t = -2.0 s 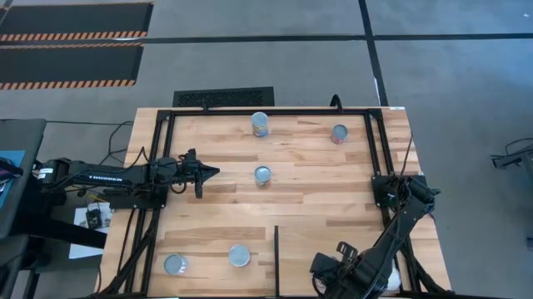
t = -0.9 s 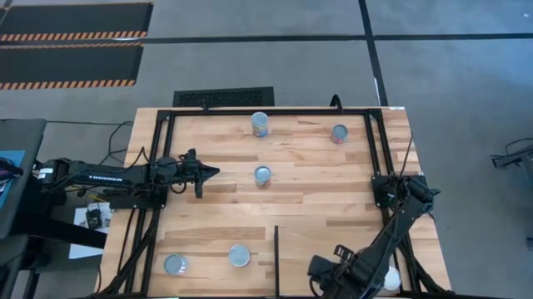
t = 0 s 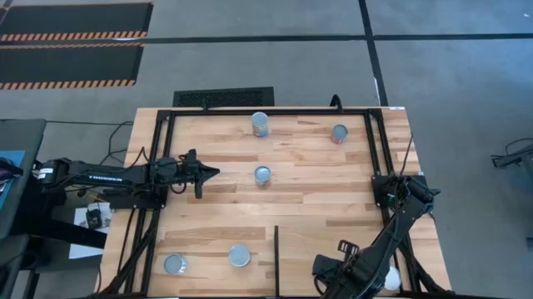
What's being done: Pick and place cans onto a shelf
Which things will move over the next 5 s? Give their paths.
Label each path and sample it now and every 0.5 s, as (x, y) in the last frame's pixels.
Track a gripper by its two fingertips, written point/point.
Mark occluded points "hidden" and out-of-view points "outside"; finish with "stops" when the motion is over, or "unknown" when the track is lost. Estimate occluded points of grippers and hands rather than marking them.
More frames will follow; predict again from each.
robot's right gripper: (334, 276)/(334, 275) (337, 275)/(337, 275) (333, 274)/(333, 273) (328, 273)/(328, 272) (327, 276)/(327, 276) (330, 278)/(330, 277) (331, 280)/(331, 279) (331, 279)/(332, 277) (326, 269)/(326, 268) (304, 245)/(304, 244) (295, 195)/(295, 194)

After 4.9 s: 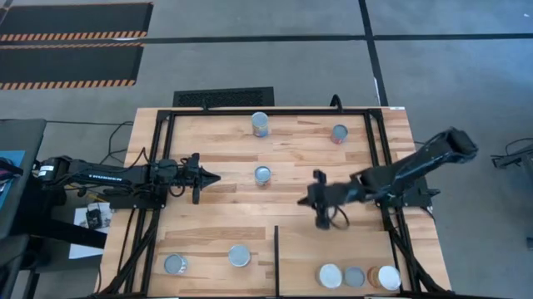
small silver-topped can: (262, 175) (262, 175) hidden hidden hidden hidden hidden hidden hidden (301, 276) (301, 276)
robot's right gripper: (297, 204)/(297, 204) (275, 182)/(276, 175) (264, 182)/(264, 173) (275, 183)/(275, 182) (298, 228)/(298, 227) (297, 265)/(298, 264) (298, 275)/(298, 274) (297, 279)/(297, 278) (296, 284)/(299, 278) (299, 268)/(299, 267) (284, 223)/(283, 222)

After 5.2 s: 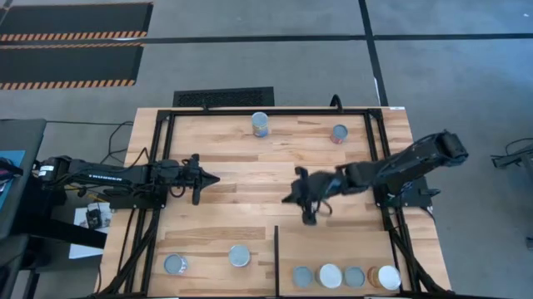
tall can with pale label: (260, 125) (260, 125) (260, 125) (260, 125) (261, 124) (261, 124) (263, 123) (264, 130) (272, 146) (277, 157) (282, 168)
robot's left gripper: (220, 179)/(220, 179) (223, 162)/(223, 162) (237, 132)/(237, 132) (252, 120)/(253, 124) (256, 120)/(256, 126) (257, 122)/(256, 126) (258, 122)/(258, 126) (258, 130)/(258, 130) (269, 147)/(269, 147) (280, 165)/(280, 165) (285, 175)/(285, 175)
robot's right gripper: (282, 203)/(282, 203) (286, 176)/(286, 176) (287, 172)/(287, 172) (288, 173)/(288, 173) (288, 172)/(288, 172) (288, 172)/(288, 172) (287, 172)/(287, 171) (287, 173)/(287, 172) (297, 186)/(297, 185) (305, 186)/(305, 185) (305, 186)/(305, 185)

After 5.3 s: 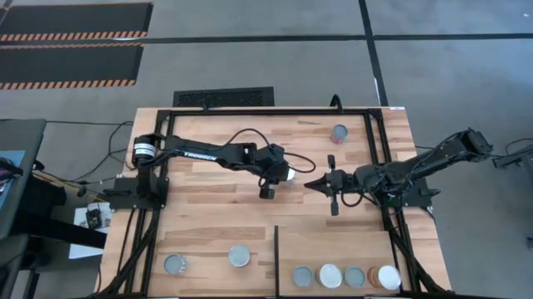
tall can with pale label: (286, 174) (286, 175) (286, 176) (286, 176) hidden hidden (330, 242) (329, 247) stops
robot's left gripper: (285, 179)/(285, 179) (288, 176)/(287, 181) (270, 161)/(270, 162) (251, 161)/(251, 161) (250, 161)/(250, 161) (249, 160)/(249, 160) (249, 160)/(249, 161) (249, 162)/(249, 162) (248, 163)/(249, 163) (249, 167)/(249, 167) (239, 198)/(239, 198)
robot's right gripper: (305, 186)/(305, 185) (305, 187)/(305, 185) (300, 181)/(300, 180) (290, 184)/(290, 174) (290, 183)/(290, 183) (305, 211)/(305, 211) (329, 240)/(329, 240) (326, 248)/(326, 248) (322, 255)/(325, 250) (324, 252)/(326, 247) (300, 239)/(300, 239)

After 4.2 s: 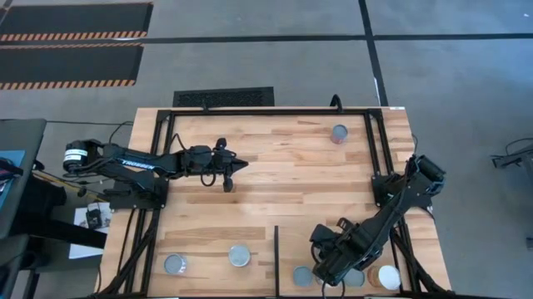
tall can with orange label: (239, 256) (239, 256) (239, 256) (239, 256) (240, 257) (249, 235) (260, 207) (272, 185) (287, 183) (284, 185) (282, 183)
robot's left gripper: (248, 163)/(248, 163) (248, 177)/(248, 178) (232, 212)/(232, 212) (223, 241)/(220, 247) (235, 258)/(229, 267) (238, 260)/(237, 261) (247, 215)/(247, 215) (271, 186)/(271, 186) (286, 185)/(286, 185) (285, 189)/(285, 189) (286, 183)/(286, 186)
robot's right gripper: (323, 254)/(326, 248) (318, 247)/(318, 246) (291, 230)/(291, 230) (284, 211)/(284, 210) (282, 210)/(282, 209) (283, 214)/(283, 214) (284, 215)/(284, 215) (302, 192)/(302, 192) (307, 186)/(307, 186) (305, 190)/(305, 189) (303, 186)/(303, 181)

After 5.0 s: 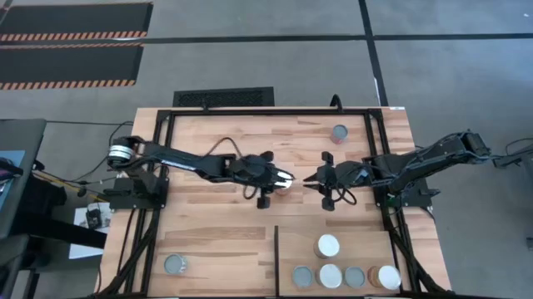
tall can with orange label: (282, 183) (282, 183) (281, 183) hidden hidden hidden hidden hidden hidden hidden (379, 240)
robot's left gripper: (286, 183)/(286, 186) (261, 174)/(261, 174) (252, 170)/(252, 171) (250, 164)/(250, 165) (249, 160)/(249, 160) stops
robot's right gripper: (303, 186)/(303, 181) (292, 190)/(291, 183) (286, 191)/(285, 185) (302, 192)/(302, 192) (340, 210)/(340, 210) (363, 230)/(363, 230) (376, 237)/(376, 237) (372, 239)/(373, 238) (373, 244)/(376, 241) (372, 243)/(375, 240) (366, 216)/(366, 216)

